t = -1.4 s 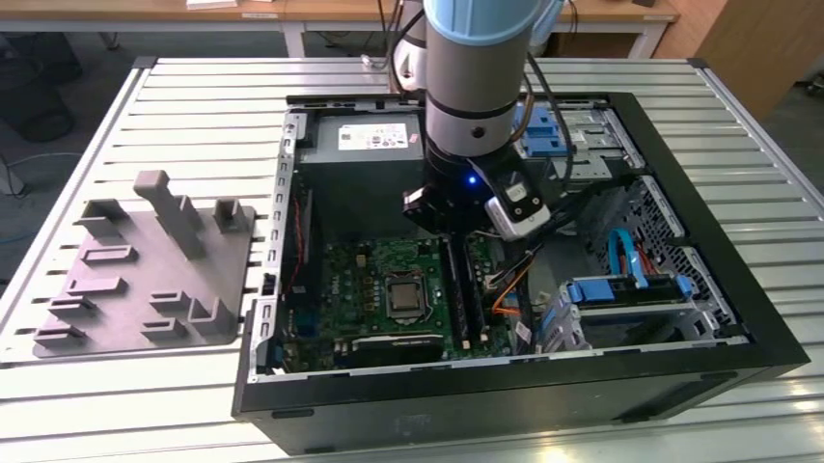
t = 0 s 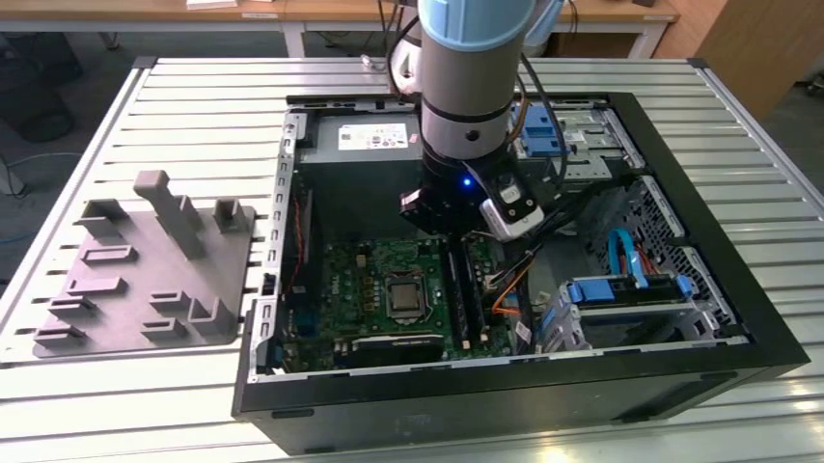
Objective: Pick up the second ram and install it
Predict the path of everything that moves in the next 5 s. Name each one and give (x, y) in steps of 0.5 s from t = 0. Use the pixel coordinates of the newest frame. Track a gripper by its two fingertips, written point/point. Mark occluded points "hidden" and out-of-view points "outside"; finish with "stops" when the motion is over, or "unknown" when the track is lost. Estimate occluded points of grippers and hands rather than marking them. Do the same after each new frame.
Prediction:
gripper: (456, 250)/(456, 250) (456, 250)/(456, 250) (456, 249)/(456, 249) (457, 247)/(457, 248) (459, 260)/(459, 260) (462, 276)/(461, 276) (464, 294)/(464, 294) (466, 305)/(466, 305) (466, 310)/(466, 310) (466, 310)/(466, 310) (467, 302)/(467, 302)

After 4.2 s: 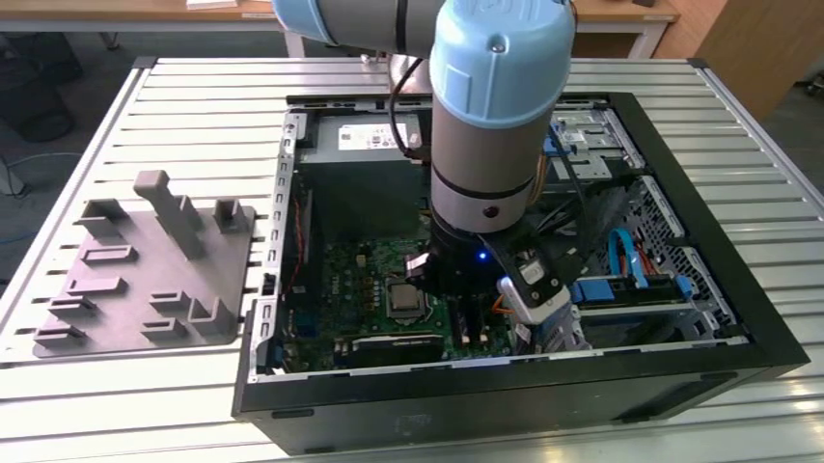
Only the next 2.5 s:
gripper: (466, 310)/(466, 310) (467, 307)/(467, 307) (466, 296)/(466, 296) (464, 282)/(464, 282) (465, 274)/(465, 274) (466, 272)/(466, 272)

